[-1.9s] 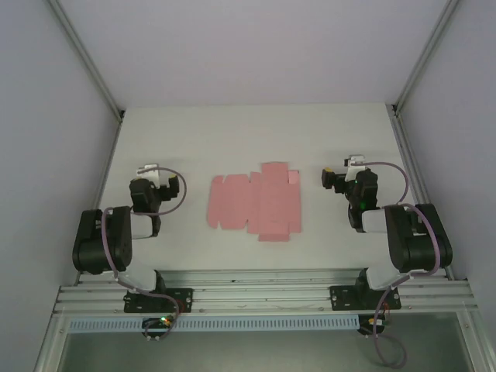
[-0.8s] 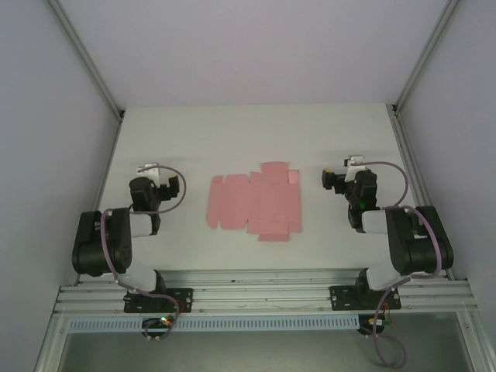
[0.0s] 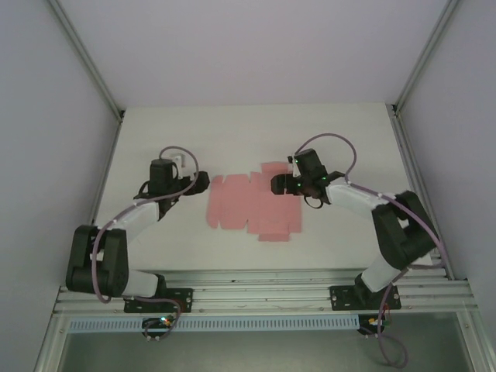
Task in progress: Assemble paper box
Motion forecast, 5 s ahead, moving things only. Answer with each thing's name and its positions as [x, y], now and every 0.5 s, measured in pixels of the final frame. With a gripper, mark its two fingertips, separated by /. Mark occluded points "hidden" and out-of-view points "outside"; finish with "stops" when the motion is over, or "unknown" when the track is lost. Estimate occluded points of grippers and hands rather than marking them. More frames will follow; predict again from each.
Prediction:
pink paper box: [257, 202] [257, 202] [258, 202] [255, 187] [258, 170] [262, 166] [256, 162] [253, 162] [256, 173] [261, 186] [261, 195]
robot's left gripper: [180, 177]/[204, 173] [204, 187]/[223, 181] [225, 187]/[233, 184] [228, 170]/[228, 170] [229, 147]/[230, 147] [229, 147]/[230, 147] [223, 143]/[224, 143] [229, 147]/[230, 147] [227, 176]/[230, 175] [221, 188]/[227, 186] [194, 181]/[217, 172]
robot's right gripper: [275, 183]/[296, 183] [276, 192]/[296, 192] [274, 189]/[294, 190] [287, 181]/[309, 182] [304, 169]/[318, 168] [304, 169]/[308, 168] [297, 166]/[297, 166] [281, 165]/[281, 165] [279, 159]/[279, 159] [273, 164]/[273, 164] [265, 174]/[265, 174]

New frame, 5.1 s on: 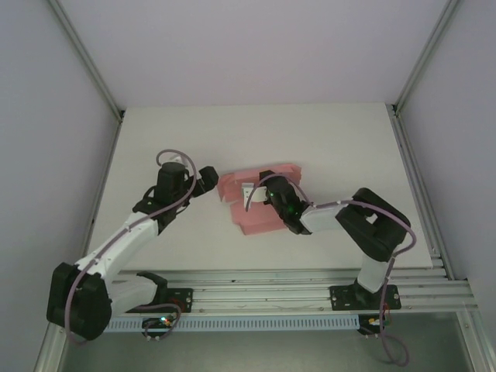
pink paper box: [260, 197] [259, 197] [261, 198] [263, 196] [261, 195] [256, 196] [255, 196] [261, 199] [260, 200] [259, 202] [268, 209]
robot's left gripper: [189, 181]/[212, 170] [199, 180]/[221, 172] [211, 181]/[234, 176] [215, 170]/[236, 165] [196, 183]/[216, 178] [218, 180]/[226, 178] [228, 172]/[228, 172] [241, 176]/[241, 176] [234, 177]/[234, 177] [242, 177]/[243, 177] [253, 186]/[253, 186]
robot's right gripper: [261, 172]/[261, 172] [259, 172]/[259, 172] [262, 173]/[262, 173] [269, 171]/[269, 171] [276, 169]/[276, 169] [279, 171]/[279, 171] [282, 173]/[282, 173] [290, 178]/[290, 178] [289, 178]/[289, 178] [285, 181]/[285, 181] [283, 182]/[283, 182]

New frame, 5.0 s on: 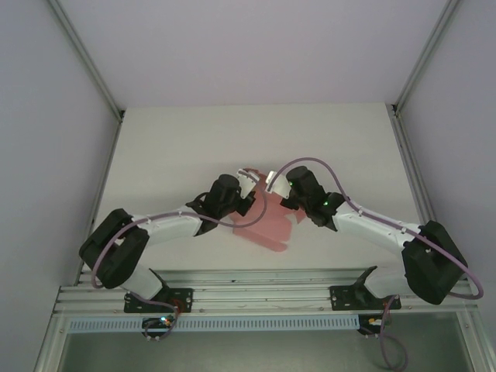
pink paper box: [268, 209] [270, 212] [271, 213] [272, 213] [272, 212] [274, 213] [275, 213] [275, 214] stops
robot's left gripper: [253, 186]/[253, 186] [251, 186]/[258, 191] [221, 175]/[246, 189] [194, 177]/[216, 176] [227, 173]/[237, 175] [239, 183]/[246, 186] [240, 187]/[249, 192] [238, 189]/[246, 195] [248, 191]/[255, 196] stops

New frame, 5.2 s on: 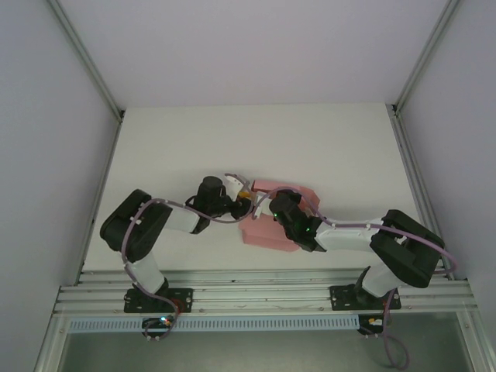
pink paper box: [278, 214] [274, 213] [267, 215] [268, 217] [269, 217] [269, 217] [272, 219] [272, 216] [269, 209] [265, 201] [261, 195]
robot's left gripper: [251, 192]/[258, 198] [256, 186]/[256, 186] [254, 187]/[255, 187] [259, 189]/[259, 189] [259, 188]/[262, 191] [264, 182]/[265, 183] [261, 185]/[264, 188] [262, 190]/[263, 190] [244, 171]/[245, 171] [242, 173]/[243, 174] [239, 171]/[239, 171]
robot's right gripper: [280, 189]/[280, 189] [279, 190]/[279, 190] [279, 198]/[299, 176] [271, 172]/[292, 160] [263, 182]/[276, 175] [264, 179]/[277, 173] [268, 182]/[282, 176] [272, 186]/[288, 180] [295, 183]/[322, 175] [286, 181]/[312, 173] [294, 177]/[322, 171]

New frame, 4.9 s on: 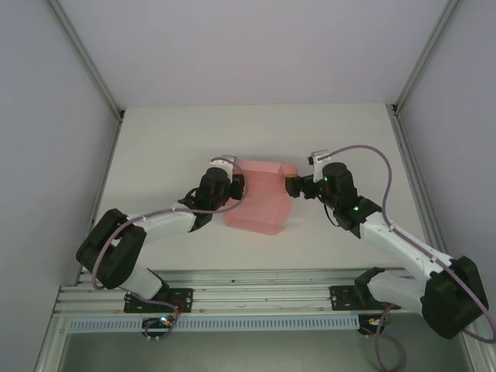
pink paper box: [261, 195] [261, 196] [260, 196] [258, 198] [254, 197] [253, 198] [249, 200] [246, 187] [243, 180] [243, 182] [244, 187]
robot's left gripper: [241, 172]/[241, 172] [238, 171]/[239, 171] [242, 172]/[243, 172] [239, 173]/[240, 173] [232, 173]/[233, 173] [236, 176]/[237, 176] [237, 176]/[237, 176] [223, 166]/[224, 166] [219, 162]/[220, 161] [217, 155]/[218, 155] [220, 162]/[220, 162]
robot's right gripper: [290, 175]/[316, 169] [300, 190]/[328, 186] [288, 180]/[315, 170] [292, 182]/[320, 170] [318, 185]/[342, 180] [294, 181]/[311, 174] [276, 181]/[292, 174] [284, 182]/[301, 180] [270, 182]/[273, 181] [267, 176]/[268, 176] [286, 171]/[300, 164]

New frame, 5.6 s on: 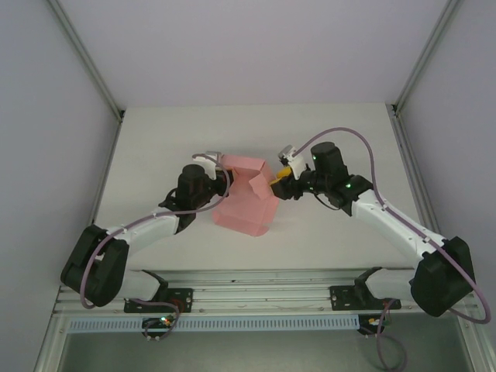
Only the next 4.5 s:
pink paper box: [245, 193] [250, 188] [260, 175] [262, 179] [260, 181] [259, 180] [265, 179] [270, 174] [272, 166] [271, 166]
robot's left gripper: [231, 167]/[231, 168] [230, 168]/[231, 168] [231, 160]/[231, 160] [235, 163]/[235, 163] [230, 168]/[231, 168] [232, 167]/[232, 167] [235, 167]/[235, 167] [241, 166]/[242, 166] [240, 156]/[241, 156] [237, 165]/[237, 165]
robot's right gripper: [270, 183]/[277, 175] [268, 175]/[275, 169] [281, 151]/[282, 151] [286, 158]/[286, 158] [269, 167]/[294, 159] [276, 161]/[297, 153] [273, 159]/[285, 153] [287, 149]/[289, 148] [285, 128]/[286, 127] [278, 146]/[295, 140]

